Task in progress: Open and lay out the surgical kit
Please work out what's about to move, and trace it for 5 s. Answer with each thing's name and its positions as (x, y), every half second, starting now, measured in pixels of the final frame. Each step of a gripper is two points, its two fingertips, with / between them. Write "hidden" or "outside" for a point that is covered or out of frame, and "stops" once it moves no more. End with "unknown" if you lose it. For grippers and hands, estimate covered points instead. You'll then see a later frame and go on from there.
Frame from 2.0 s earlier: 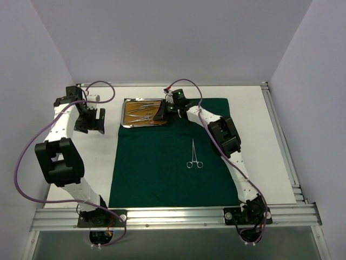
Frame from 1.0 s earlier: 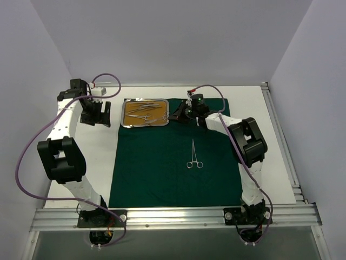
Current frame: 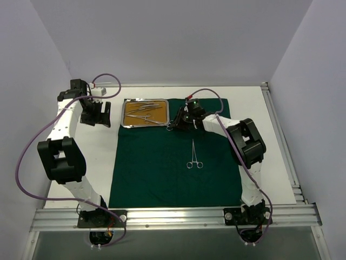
long steel ring-handled forceps: (161, 124) (161, 124) (162, 124) (162, 123) (161, 122) (161, 122) (161, 120) (164, 115) (180, 134) (196, 152) (200, 157)
robot's right gripper: (171, 126)/(174, 128) (164, 108)/(167, 107) (164, 124)/(166, 122) (162, 123)/(164, 121) (161, 122)/(162, 121) (161, 124)/(162, 123) (161, 123)/(162, 122) (161, 113)/(161, 113) (194, 134)/(196, 134) (203, 158)/(204, 158) (197, 156)/(198, 156)

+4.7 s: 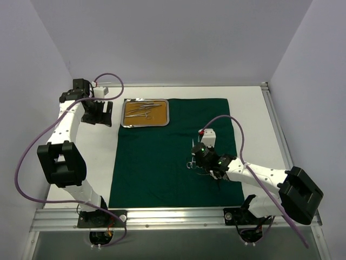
long steel ring-handled forceps: (201, 158) (199, 156) (198, 153) (195, 152) (192, 151) stops
robot's left gripper: (96, 123)/(111, 125) (95, 124)/(111, 126) (95, 124)/(111, 126) (95, 124)/(111, 126) (96, 124)/(111, 126) (96, 124)/(111, 126) (96, 124)/(111, 126) (94, 125)/(110, 127) (93, 129)/(109, 130) stops
robot's right gripper: (199, 156)/(200, 156) (197, 156)/(199, 156) (197, 152)/(198, 151) (194, 153)/(196, 152) (193, 152)/(195, 151) (193, 151)/(195, 151) (194, 150)/(197, 150) (167, 104)/(174, 102) (152, 114)/(156, 111) (147, 117)/(149, 115) (147, 117)/(150, 115)

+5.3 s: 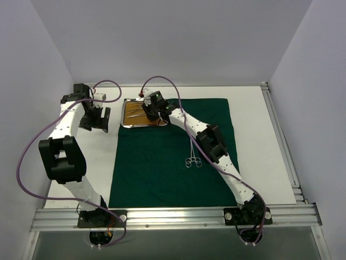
short steel ring-handled forceps: (140, 115) (145, 114) (152, 118) (154, 121) (154, 121) (154, 121) (158, 115) (173, 116) (207, 137) (212, 152) (209, 152)
robot's right gripper: (147, 118)/(150, 116) (150, 119)/(151, 118) (157, 120)/(157, 120) (156, 126)/(158, 124) (152, 119)/(157, 115) (154, 122)/(157, 120) (155, 120)/(157, 119) (161, 107)/(164, 106) (205, 139)/(208, 138) (211, 153)/(214, 153) (208, 156)/(211, 156)

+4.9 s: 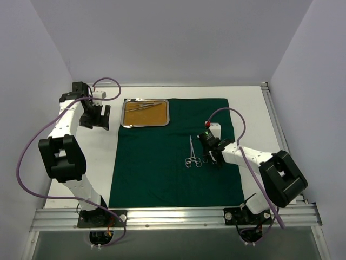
robot's left gripper: (93, 128)/(108, 129) (93, 128)/(108, 129) (93, 128)/(108, 129) (93, 128)/(108, 129) (92, 124)/(108, 125) (111, 104)/(120, 107) (138, 105)/(144, 109) (144, 108)/(149, 111) (147, 108)/(150, 111) (152, 109)/(153, 109) (152, 108)/(152, 108)
robot's right gripper: (208, 154)/(211, 154) (208, 156)/(211, 156) (209, 157)/(213, 157) (203, 148)/(211, 148) (169, 104)/(180, 100) (157, 108)/(162, 106) (173, 113)/(177, 112) (180, 117)/(184, 116) (181, 119)/(186, 118) (182, 120)/(187, 119) (186, 114)/(191, 114)

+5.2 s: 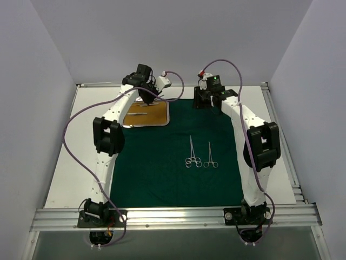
steel tweezers: (148, 101) hidden hidden hidden hidden hidden (171, 160) stops
robot's left gripper: (153, 102)/(153, 102) (159, 132)/(159, 132) (159, 163)/(159, 163) (161, 160)/(161, 160) (169, 159)/(167, 160) (171, 158)/(164, 162) (154, 141)/(151, 149) (107, 137)/(115, 143) (104, 141)/(112, 145) (104, 142)/(113, 145) (107, 142)/(116, 146)
robot's right gripper: (193, 107)/(198, 106) (199, 108)/(206, 107) (202, 128)/(209, 127) (201, 127)/(208, 126) (200, 128)/(207, 128) (193, 132)/(200, 132) (177, 144)/(182, 143) (170, 156)/(173, 155) stops

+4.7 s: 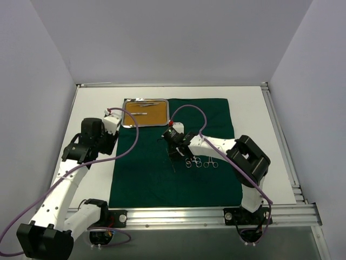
robot's left gripper: (105, 141)/(113, 145) (108, 142)/(116, 146) (107, 142)/(116, 147) (107, 142)/(115, 147) (107, 142)/(116, 147) (107, 142)/(115, 147) (107, 142)/(115, 147) (117, 116)/(125, 121) (138, 100)/(146, 107) (140, 103)/(147, 109) (141, 106)/(145, 109)
robot's right gripper: (172, 156)/(173, 156) (172, 157)/(174, 157) (170, 161)/(172, 161) (170, 161)/(172, 161) (170, 154)/(172, 154) (171, 156)/(173, 156) (171, 155)/(174, 155) (180, 123)/(184, 123) (192, 118)/(196, 119) (191, 125)/(194, 125) (191, 125)/(194, 125)

